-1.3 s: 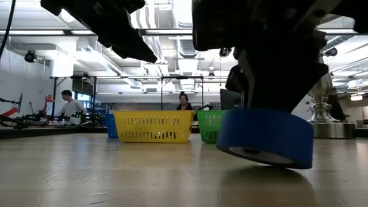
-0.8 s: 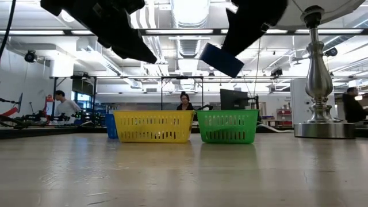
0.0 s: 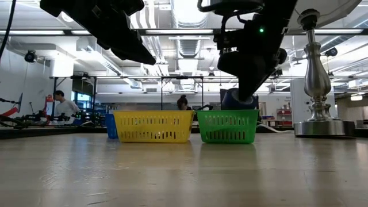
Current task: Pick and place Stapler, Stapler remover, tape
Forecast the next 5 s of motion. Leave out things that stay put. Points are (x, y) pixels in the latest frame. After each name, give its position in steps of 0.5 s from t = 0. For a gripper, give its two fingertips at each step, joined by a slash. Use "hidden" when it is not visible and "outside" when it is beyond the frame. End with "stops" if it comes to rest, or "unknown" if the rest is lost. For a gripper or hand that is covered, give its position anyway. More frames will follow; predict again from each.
blue tape roll: (238, 105) (235, 112) stops
robot's left gripper: (154, 62)/(151, 58) (154, 62)/(151, 58) (139, 18)/(132, 9) (112, 22)/(106, 15) (99, 30)/(92, 24) (93, 38)/(88, 33) (90, 43)/(85, 38) (88, 36)/(84, 32) (87, 49)/(82, 47) (88, 55)/(82, 52) (88, 55)/(82, 52)
robot's right gripper: (241, 100)/(244, 98) (236, 99)/(242, 95) (251, 57)/(253, 58) outside outside (292, 13)/(285, 17) (304, 21)/(298, 24) (304, 27)/(299, 30) (311, 36)/(306, 38) (303, 62)/(299, 64) (303, 62)/(299, 64)

